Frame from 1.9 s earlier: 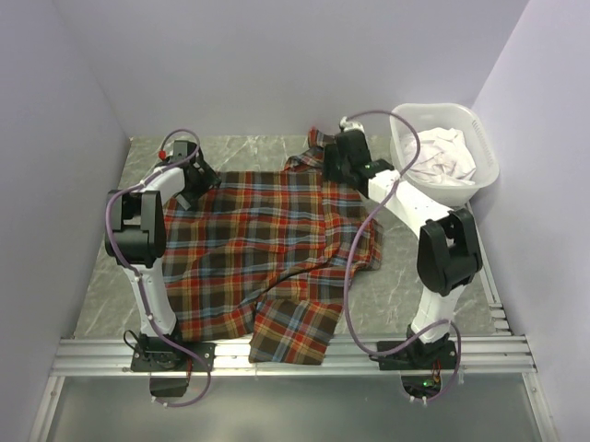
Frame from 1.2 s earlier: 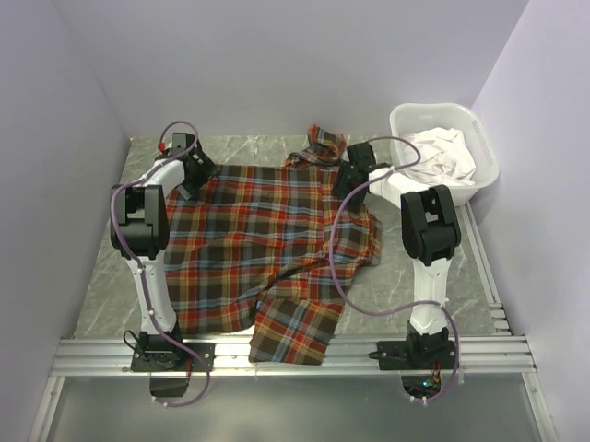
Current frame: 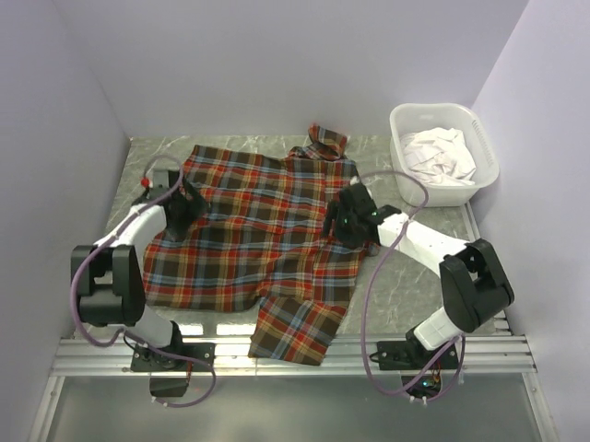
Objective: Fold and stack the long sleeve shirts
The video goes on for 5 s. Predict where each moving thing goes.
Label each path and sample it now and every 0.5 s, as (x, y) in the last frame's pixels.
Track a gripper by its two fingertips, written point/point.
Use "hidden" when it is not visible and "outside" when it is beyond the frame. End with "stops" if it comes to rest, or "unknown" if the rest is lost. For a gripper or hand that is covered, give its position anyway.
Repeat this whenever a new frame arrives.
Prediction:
plaid long sleeve shirt: (263, 238) (270, 231) (276, 227) stops
robot's left gripper: (187, 232)/(208, 212) (191, 247)/(211, 226) (196, 239)/(214, 217) (190, 229)/(214, 211) (189, 242)/(214, 224) (188, 217)/(209, 199) (184, 206)/(203, 187) (192, 239)/(214, 219) (194, 275)/(213, 254) (190, 281)/(209, 258) (186, 215)/(209, 196)
robot's right gripper: (322, 235)/(343, 241) (335, 235)/(353, 245) (357, 214)/(376, 224) (310, 252)/(332, 248) (317, 277)/(338, 271) (332, 282)/(355, 279) (336, 282)/(359, 280) (343, 191)/(359, 197) (340, 193)/(353, 202) (351, 195)/(364, 204) (294, 206)/(312, 205)

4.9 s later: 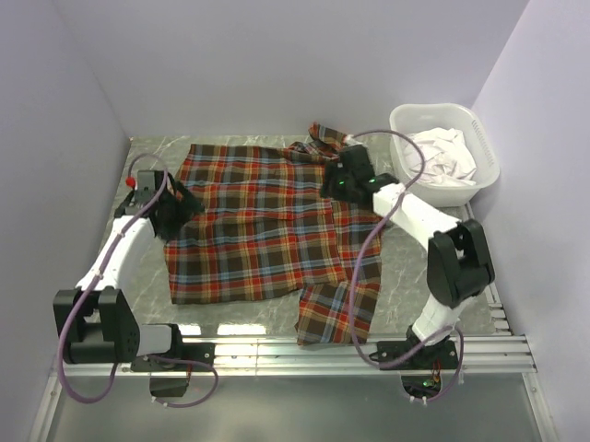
robot's left gripper: (180, 232)/(203, 211) (191, 216)/(214, 199) (180, 234)/(201, 216) (175, 235)/(196, 215) (199, 219)/(226, 205) (259, 254)/(286, 258) (263, 264)/(288, 271) (265, 257)/(293, 264) (224, 248)/(253, 239) (216, 265)/(244, 253) (212, 252)/(238, 237)
robot's right gripper: (320, 193)/(338, 196) (281, 243)/(298, 236) (281, 273)/(296, 261) (289, 293)/(302, 278) (306, 239)/(324, 231) (326, 192)/(344, 195) (334, 192)/(350, 198) (345, 179)/(361, 187) (341, 217)/(362, 224) (341, 238)/(361, 245) (347, 232)/(367, 240)

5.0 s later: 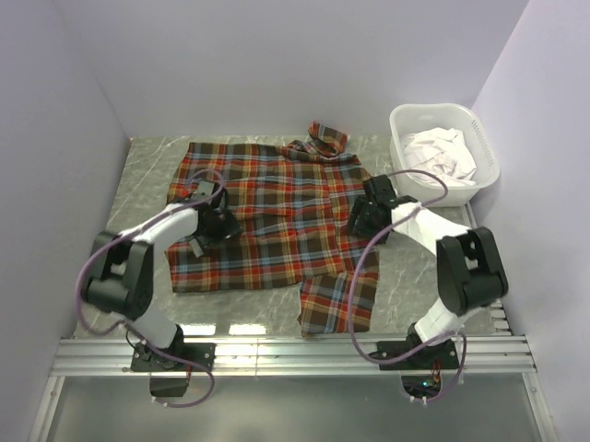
robot's left gripper: (210, 254)/(235, 238) (174, 293)/(191, 268) (173, 308)/(185, 280) (178, 308)/(185, 290) (181, 302)/(183, 295) (174, 279)/(176, 274) (165, 277)/(173, 261) (186, 309)/(201, 284) (191, 309)/(203, 287) (180, 297)/(192, 273) (176, 310)/(188, 281)
robot's right gripper: (348, 232)/(369, 240) (366, 255)/(390, 268) (366, 264)/(388, 276) (364, 267)/(382, 276) (366, 270)/(372, 273) (377, 276)/(377, 276) (378, 256)/(378, 256) (374, 261)/(374, 261) (372, 262)/(372, 262) stops

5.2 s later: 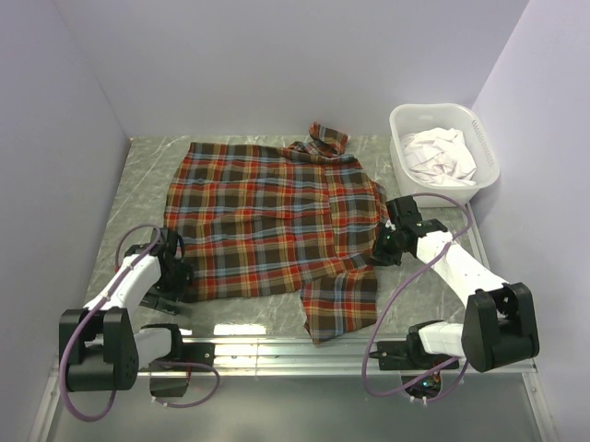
plaid long sleeve shirt: (278, 227) (277, 227) (279, 214) (276, 207) (277, 206) (277, 206) (276, 205) (275, 202) (273, 200) stops
robot's left gripper: (178, 312)/(189, 286) (181, 290)/(181, 290) (174, 255)/(175, 254) (179, 233)/(180, 231) (167, 236)/(187, 217) (154, 233)/(178, 210) (153, 243)/(179, 223) (155, 239)/(181, 219) (157, 241)/(183, 222) (162, 246)/(188, 227) (173, 239)/(195, 218)
robot's right gripper: (368, 263)/(368, 263) (371, 263)/(371, 263) (371, 234)/(371, 234) (364, 229)/(364, 229) (358, 222)/(376, 229) (316, 268)/(335, 256) (321, 299)/(333, 283) (319, 247)/(319, 247) (320, 187)/(320, 187) (311, 167)/(327, 156) (353, 209)/(370, 214)

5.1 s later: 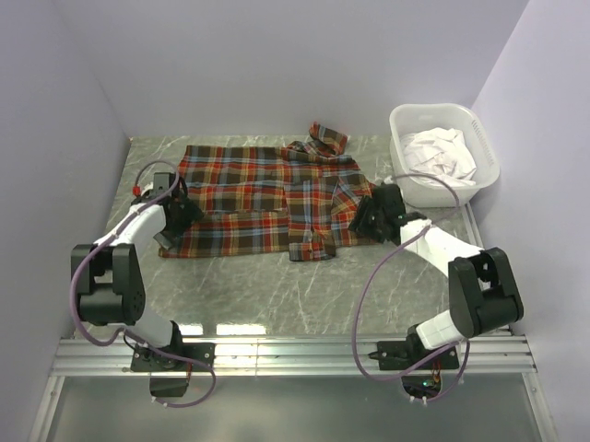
robot's left gripper: (176, 243)/(197, 222) (176, 259)/(193, 235) (159, 237)/(179, 213) (177, 237)/(190, 220) (183, 230)/(185, 228) (167, 238)/(182, 215) (177, 262)/(193, 243) (174, 268)/(190, 246) (246, 237)/(270, 224) (283, 259)/(300, 252) (294, 265)/(298, 263)
robot's right gripper: (350, 227)/(365, 233) (359, 234)/(369, 243) (339, 214)/(357, 221) (337, 229)/(359, 236) (341, 235)/(363, 243) (342, 234)/(362, 242) (338, 227)/(354, 237) (352, 235)/(366, 247) (361, 223)/(383, 233) (362, 228)/(383, 239) (361, 229)/(381, 238)

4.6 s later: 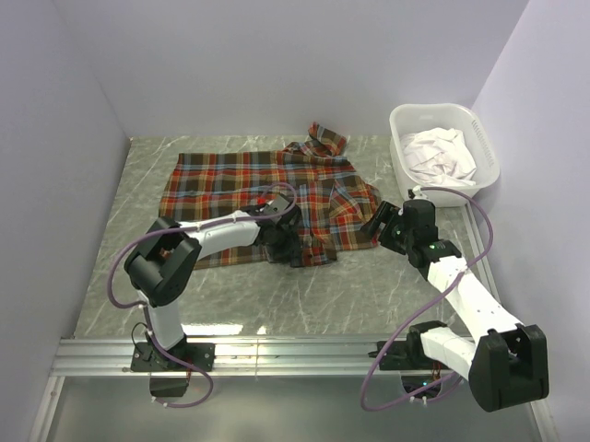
robot's left gripper: (285, 261)/(301, 255) (296, 263)/(296, 263) (271, 245)/(271, 245) (223, 231)/(223, 231) (209, 228)/(209, 228) (201, 221)/(201, 221) (192, 208)/(205, 214) (195, 194)/(219, 193) (210, 237)/(229, 230) (206, 241)/(227, 232) (215, 221)/(238, 214)
robot's right gripper: (362, 229)/(383, 239) (361, 229)/(381, 238) (360, 232)/(380, 241) (355, 235)/(376, 243) (351, 238)/(371, 245) (348, 239)/(369, 245) (345, 241)/(367, 247) (334, 209)/(353, 216) (320, 198)/(334, 207) (336, 210)/(351, 220) (319, 202)/(338, 203)

